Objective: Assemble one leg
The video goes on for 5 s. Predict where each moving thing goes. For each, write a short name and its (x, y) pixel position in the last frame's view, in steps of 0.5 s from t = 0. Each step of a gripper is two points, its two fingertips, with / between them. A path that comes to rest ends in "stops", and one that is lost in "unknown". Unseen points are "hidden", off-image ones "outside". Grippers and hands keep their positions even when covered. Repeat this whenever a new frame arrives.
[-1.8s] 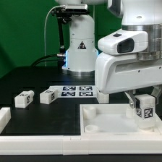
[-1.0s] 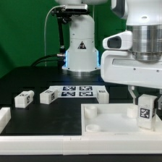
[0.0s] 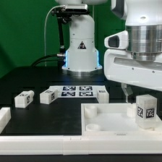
gripper: (135, 103)/(161, 111) (131, 106)/outside (131, 109)/(158, 104) (138, 108)/(151, 106) (141, 106)/(155, 108) (145, 106)/(154, 111) (140, 105)/(160, 114) (131, 108)/outside (135, 111)/outside (142, 110)/(154, 108) (141, 109)/(156, 110)

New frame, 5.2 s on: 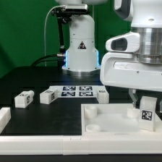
gripper: (141, 108)/(156, 111) (144, 107)/(154, 112) (140, 105)/(159, 115) (136, 106)/outside (135, 109)/outside (134, 111)/outside (142, 110)/(156, 110) (142, 108)/(155, 112) (143, 108)/(154, 113) (134, 106)/outside (135, 109)/outside

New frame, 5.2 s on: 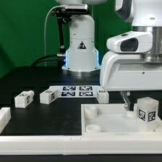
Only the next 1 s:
gripper: (133, 110)/outside (138, 111)/(154, 109) (139, 110)/(153, 110)

